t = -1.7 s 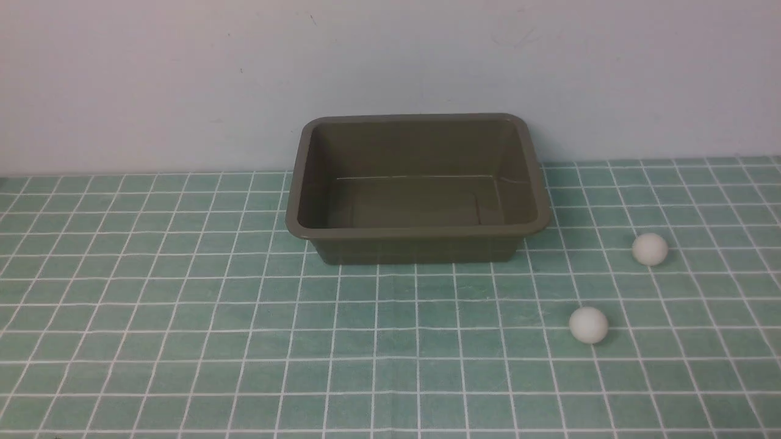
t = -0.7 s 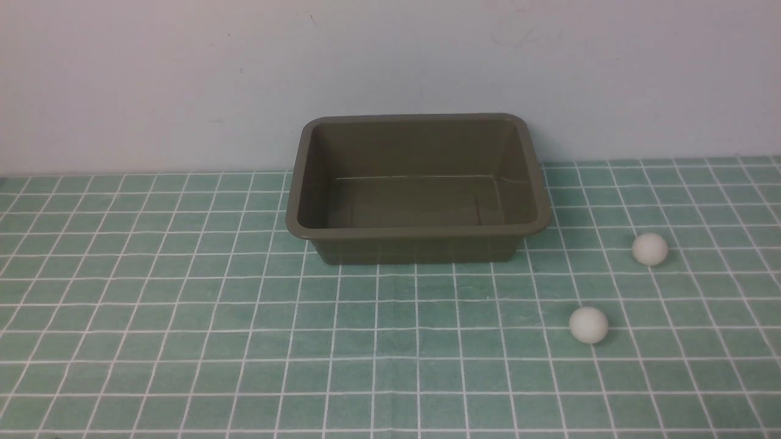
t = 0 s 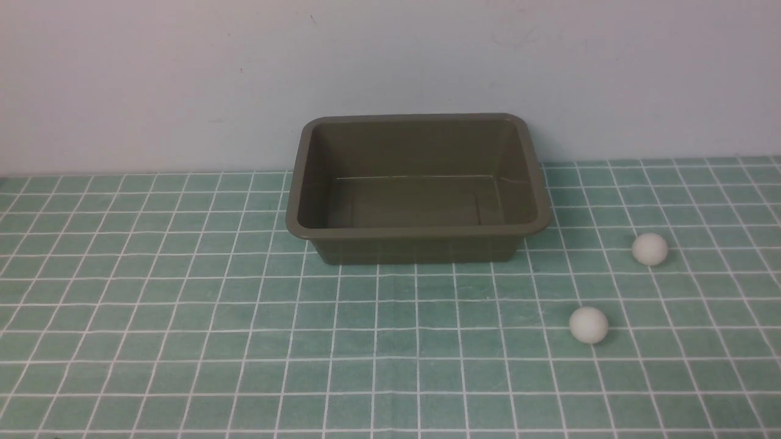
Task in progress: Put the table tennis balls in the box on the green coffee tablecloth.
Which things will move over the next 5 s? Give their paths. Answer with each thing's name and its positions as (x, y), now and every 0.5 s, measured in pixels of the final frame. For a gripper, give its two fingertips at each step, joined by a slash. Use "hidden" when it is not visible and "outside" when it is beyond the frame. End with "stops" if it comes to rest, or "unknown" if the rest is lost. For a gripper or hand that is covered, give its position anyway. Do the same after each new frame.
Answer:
robot's right gripper: outside outside outside outside outside outside (733, 258)/(733, 258) (676, 187)/(677, 187) (668, 213)/(669, 213) (649, 206)/(670, 200) (637, 219)/(677, 209)

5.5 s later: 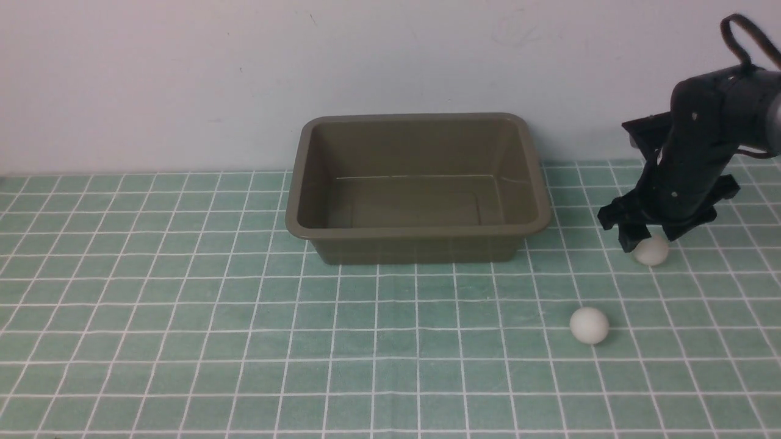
white table tennis ball: (650, 249) (649, 250) (643, 205) (509, 167) (481, 189) (469, 198) (437, 222) (396, 217) (367, 216) (359, 219) (382, 218)
robot's right gripper: (627, 244)/(664, 233) (630, 254)/(661, 246) (547, 153)/(577, 150) (467, 184)/(495, 176) (459, 187)/(487, 179) (453, 196)/(483, 189) (474, 143)/(508, 134) (587, 107)/(630, 95) (606, 264)/(645, 250) (582, 295)/(620, 284) (573, 307)/(610, 298)

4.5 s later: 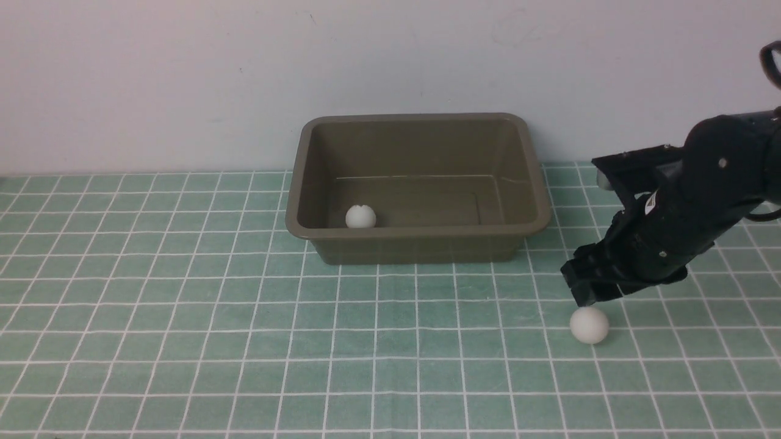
white table tennis ball: (360, 220) (383, 218) (406, 218) (422, 220) (432, 222) (428, 220) (419, 219) (410, 217) stops
white table tennis ball: (588, 324) (592, 326) (596, 324) (560, 237) (504, 155) (461, 192) (426, 215) (393, 235) hidden hidden hidden
robot's right gripper: (581, 294)/(618, 283) (573, 313)/(609, 303) (575, 331)/(605, 323) (537, 222)/(568, 219) (458, 158)/(485, 156) (446, 200)/(478, 198) (442, 105)/(471, 98) outside outside outside outside

